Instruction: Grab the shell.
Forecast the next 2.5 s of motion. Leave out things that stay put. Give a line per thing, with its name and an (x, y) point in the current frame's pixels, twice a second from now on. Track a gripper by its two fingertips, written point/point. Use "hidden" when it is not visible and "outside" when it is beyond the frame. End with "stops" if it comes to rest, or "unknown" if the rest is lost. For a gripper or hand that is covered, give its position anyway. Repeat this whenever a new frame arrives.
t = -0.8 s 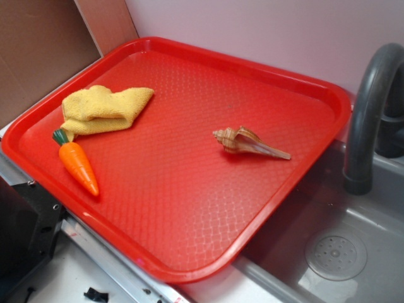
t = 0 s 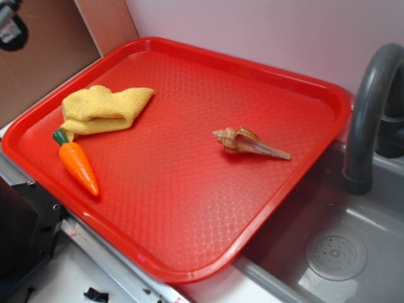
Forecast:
tan spiral seashell: (246, 143) (246, 143) (246, 143) (247, 143) (248, 144) (237, 141)
robot's right gripper: (1, 15)/(24, 34) (111, 38)/(118, 68) (196, 74)/(200, 112) (242, 114)/(241, 154) (246, 133)/(249, 170) (239, 139)/(243, 166)

